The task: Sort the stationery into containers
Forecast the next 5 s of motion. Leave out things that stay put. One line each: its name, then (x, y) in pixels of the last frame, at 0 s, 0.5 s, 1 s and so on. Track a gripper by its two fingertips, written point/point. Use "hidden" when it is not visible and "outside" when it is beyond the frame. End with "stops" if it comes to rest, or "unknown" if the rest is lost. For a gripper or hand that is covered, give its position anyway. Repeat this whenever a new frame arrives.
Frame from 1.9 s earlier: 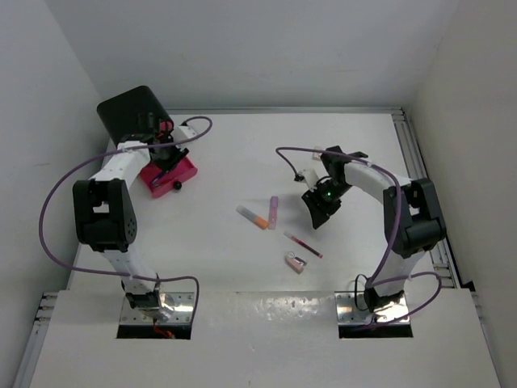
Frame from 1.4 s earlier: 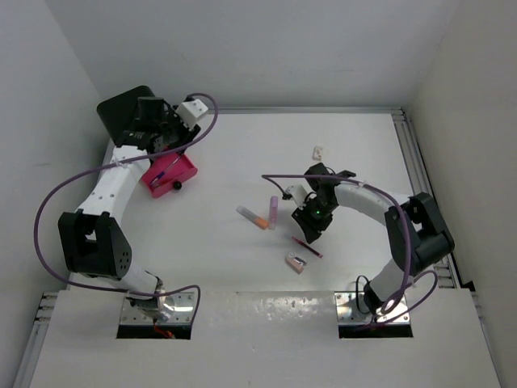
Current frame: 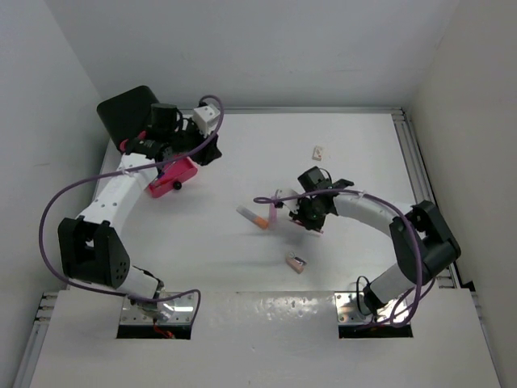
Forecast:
red pen: (304, 224) (286, 209) (269, 193) (262, 186) (258, 186) (256, 188) (254, 186) (202, 167) (183, 166) (173, 169) (167, 171)
robot's left gripper: (215, 145)/(223, 154) (237, 162)/(243, 170) (248, 178)/(253, 186) (255, 183)/(260, 192) (259, 184)/(261, 188) (259, 187)/(261, 190) (256, 188)/(256, 189) (207, 164)/(207, 164) (167, 167)/(168, 167) (167, 166)/(170, 169) (172, 163)/(173, 164)
robot's right gripper: (307, 227)/(307, 226) (285, 193)/(285, 192) (273, 190)/(273, 189) (266, 183)/(266, 182) (263, 183)/(262, 182) (260, 184)/(260, 183) (261, 193)/(259, 178) (277, 196)/(279, 171) (285, 204)/(289, 178) (288, 205)/(292, 179) (289, 197)/(296, 172)

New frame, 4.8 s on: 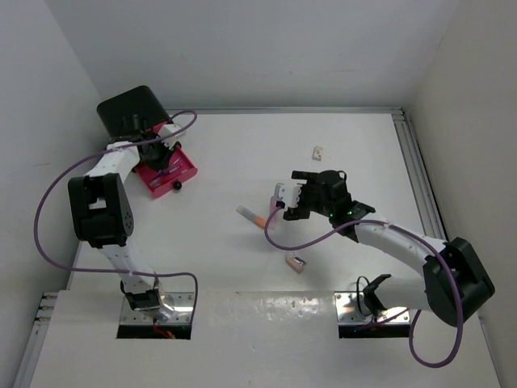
pink drawer with black knob: (165, 170) (165, 170) (164, 169) (162, 165) (158, 159) (152, 151) (148, 146) (147, 145) hidden hidden hidden
robot's left gripper: (165, 162)/(169, 166) (195, 179)/(195, 179) (191, 190)/(191, 190) (184, 185)/(184, 185) (177, 173)/(177, 173) (170, 165)/(171, 165) (164, 157)/(165, 157) (167, 157)/(168, 161) (161, 151)/(160, 163) (159, 147)/(154, 159) (157, 144)/(151, 156)
robot's right gripper: (289, 202)/(295, 176) (292, 196)/(301, 172) (296, 194)/(306, 171) (298, 195)/(308, 172) (297, 195)/(308, 172) (296, 194)/(308, 170) (296, 193)/(308, 169) (296, 193)/(309, 170) (294, 193)/(306, 171) stops

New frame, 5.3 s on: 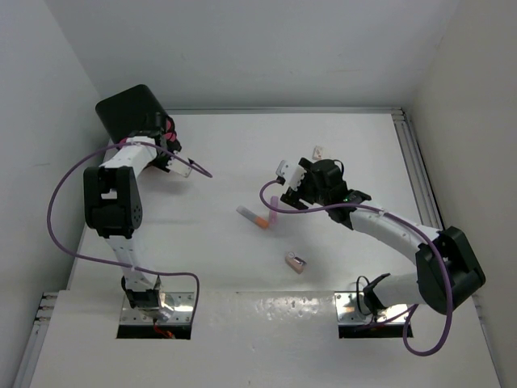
orange highlighter: (252, 217) (252, 217) (252, 217) (252, 217) (252, 217) (252, 217) (252, 217) (252, 217) (252, 217) (251, 218) (237, 208)
pink drawer with black knob: (145, 138) (145, 139) (149, 144) (159, 152) (164, 158) stops
robot's left gripper: (155, 146)/(150, 156) (155, 146)/(151, 153) (164, 156)/(160, 162) (176, 165)/(172, 172) (186, 166)/(179, 177) (208, 144)/(203, 161) (231, 140)/(240, 158) (246, 199)/(244, 217) (262, 204)/(255, 223) (260, 214)/(253, 227) (245, 216)/(243, 222)
robot's right gripper: (292, 196)/(303, 173) (292, 195)/(303, 174) (292, 195)/(303, 174) (292, 196)/(303, 175) (293, 198)/(306, 176) (304, 183)/(324, 168) (340, 147)/(363, 145) (320, 153)/(341, 154) (320, 157)/(340, 158) (323, 160)/(344, 162) (323, 159)/(343, 161)

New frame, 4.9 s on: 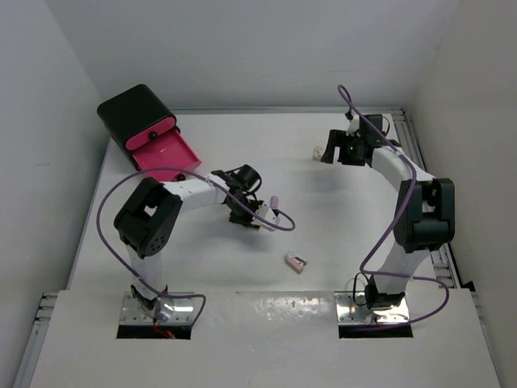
orange highlighter: (247, 218) (186, 158) (182, 164) (181, 169) stops
pink highlighter: (273, 213) (273, 213) (273, 213) (273, 213) (273, 213) (273, 212) (272, 211) (261, 206) hidden (161, 154) (167, 160)
robot's left gripper: (250, 220)/(248, 226) (194, 154)/(197, 160) (169, 158)/(175, 166) (203, 145)/(215, 155) (259, 189)/(275, 200) (265, 205)/(280, 213) (266, 212)/(277, 219) (244, 198)/(248, 201) (188, 149)/(192, 153) (161, 151)/(165, 155) (161, 150)/(170, 160)
robot's right gripper: (323, 160)/(343, 161) (322, 159)/(342, 161) (319, 160)/(339, 161) (319, 162)/(339, 164) (321, 175)/(341, 176) (325, 181)/(346, 182) (327, 181)/(348, 182) (325, 183)/(345, 185) (321, 173)/(341, 175) (319, 170)/(338, 171) (318, 167)/(337, 169)

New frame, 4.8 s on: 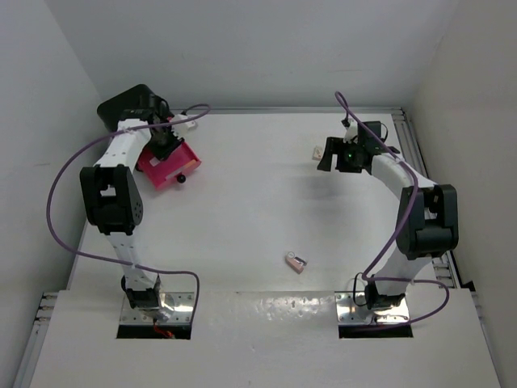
pink highlighter: (163, 155) (173, 168) hidden hidden hidden hidden hidden hidden hidden hidden hidden
black drawer cabinet: (138, 124) (138, 124) (138, 124) (138, 124) (138, 124) (138, 123) (133, 119) (130, 116) stops
pink drawer with black knob: (166, 160) (166, 160) (166, 160) (166, 160) (166, 160) (165, 159) (160, 154) (158, 152) stops
robot's left gripper: (162, 153)/(167, 159) (182, 149)/(184, 152) (198, 170)/(198, 170) (199, 180)/(199, 180) (192, 178)/(192, 178) (188, 174)/(188, 174) (181, 168)/(181, 168) (182, 150)/(186, 159) (181, 165)/(178, 178) (177, 164)/(172, 175) (176, 166)/(172, 174)

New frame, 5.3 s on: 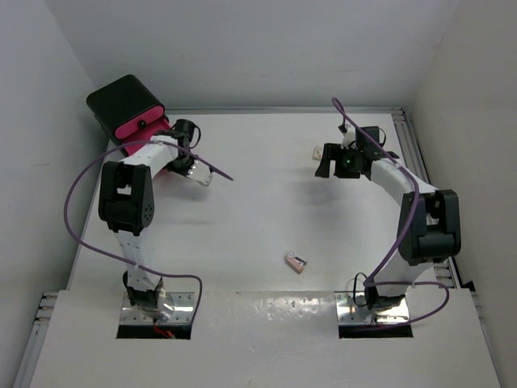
pink drawer with black knob: (152, 147) (151, 146) (151, 146) (148, 143) (143, 136) (137, 128) (136, 126) (136, 126) (137, 127) (140, 131) (140, 131)
robot's left gripper: (170, 166)/(169, 168) (172, 163)/(166, 175) (174, 166)/(168, 176) (172, 167)/(168, 173) (165, 153)/(161, 160) (160, 146)/(156, 152) (166, 133)/(159, 146) (182, 148)/(182, 148) (162, 167)/(162, 167) (167, 140)/(167, 140) (165, 128)/(165, 128)

